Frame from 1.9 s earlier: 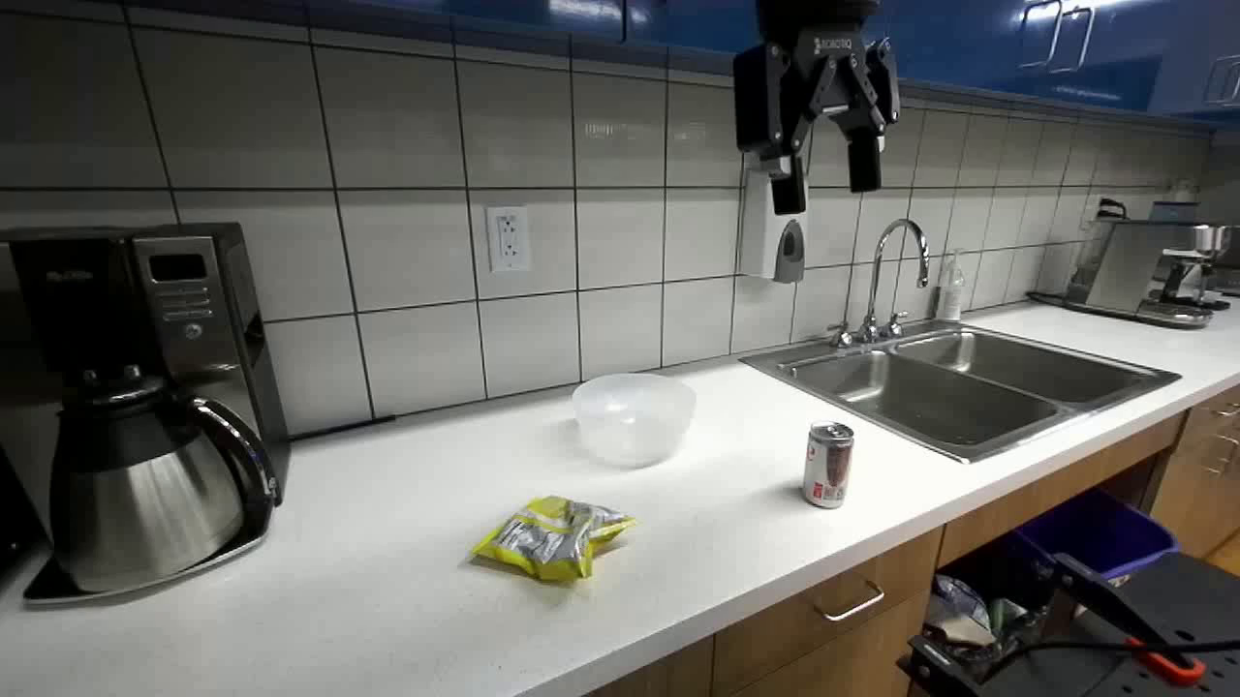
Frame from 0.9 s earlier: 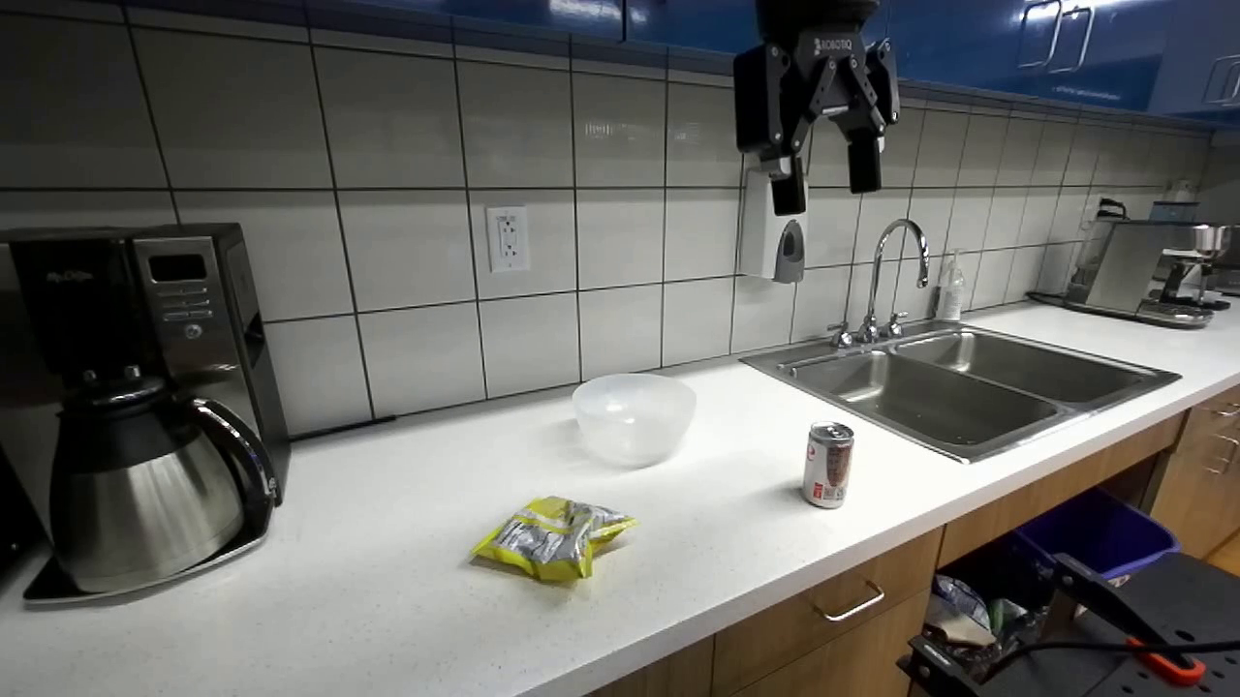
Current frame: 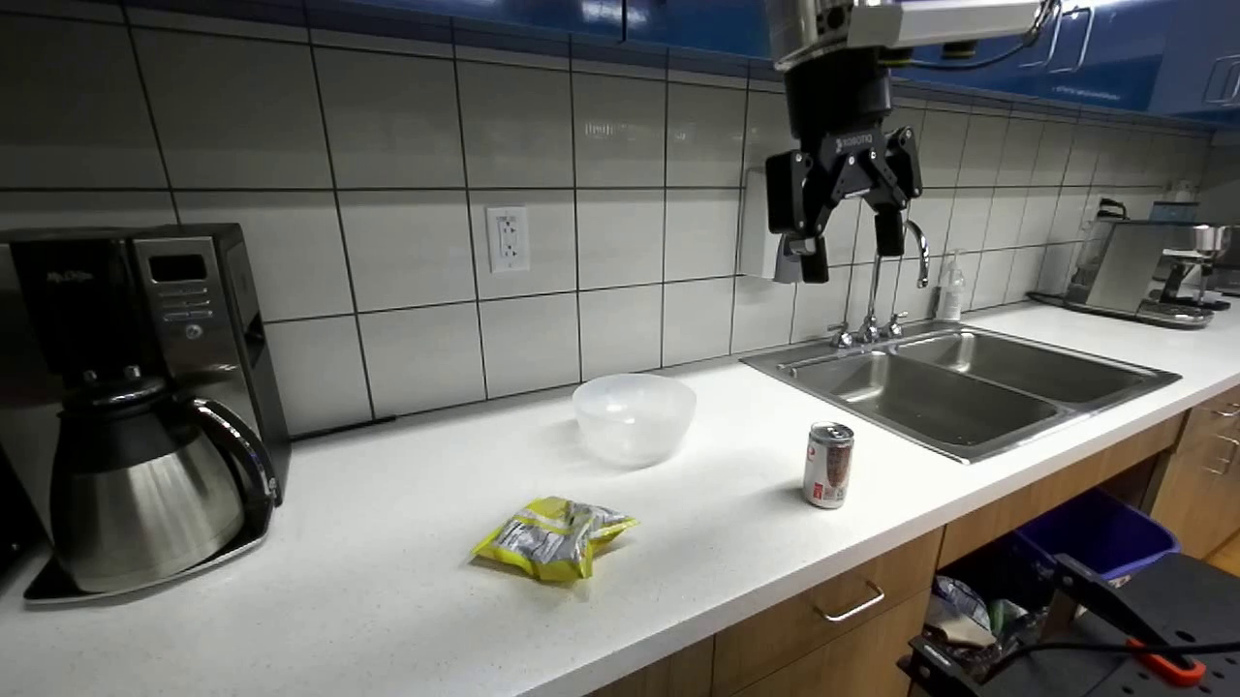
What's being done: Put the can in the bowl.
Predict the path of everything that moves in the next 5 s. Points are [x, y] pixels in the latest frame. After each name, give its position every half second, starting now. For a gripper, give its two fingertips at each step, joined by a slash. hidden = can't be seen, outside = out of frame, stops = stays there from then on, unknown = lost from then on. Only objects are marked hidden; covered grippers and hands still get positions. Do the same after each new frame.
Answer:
gripper: [885, 256]/[820, 280] [895, 292]/[825, 310] [900, 320]/[831, 335] [885, 343]/[819, 356] [860, 370]/[800, 383] [847, 397]/[790, 410] [842, 412]/[785, 425] [856, 421]/[797, 435] [861, 436]/[800, 451] [867, 445]/[806, 460] [870, 448]/[810, 464]

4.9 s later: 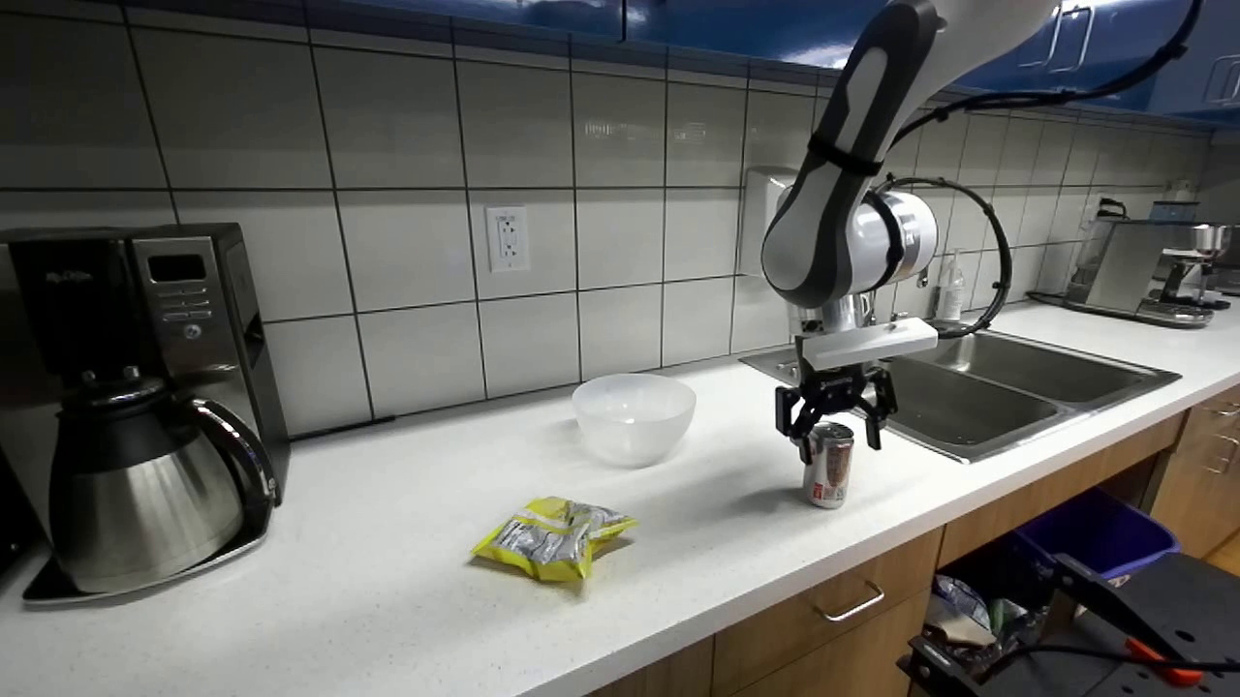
silver soda can: [827, 465] [827, 465] [827, 465] [827, 465] [827, 463] [823, 440] [808, 398] [770, 372] [735, 354] [702, 349] [677, 355]
gripper: [871, 448]/[811, 463] [863, 442]/[804, 456] [862, 438]/[803, 453] [863, 440]/[803, 454] [850, 449]/[810, 458] [848, 439]/[809, 448] [830, 385]/[791, 393] [790, 363]/[753, 371] [755, 340]/[720, 349] [720, 337]/[686, 347] [695, 342]/[662, 353]

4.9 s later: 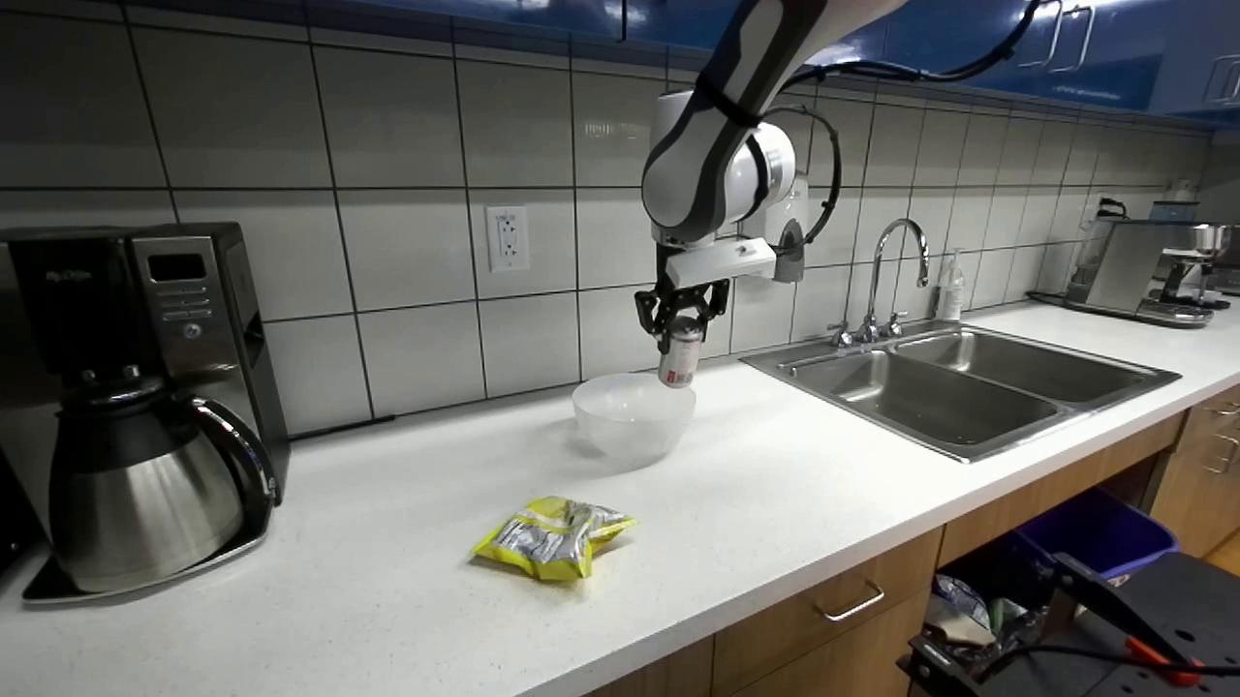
silver soda can: [680, 352] [660, 369] [654, 382] [649, 395] [643, 409] stops
gripper: [698, 341]/[665, 351] [677, 355]/[645, 367] [669, 372]/[637, 383] [662, 388]/[631, 398] [667, 390]/[629, 403] [674, 378]/[628, 393] [683, 377]/[637, 392] [681, 370]/[634, 385] [706, 382]/[657, 396] [750, 398]/[698, 413] [810, 407]/[754, 426]

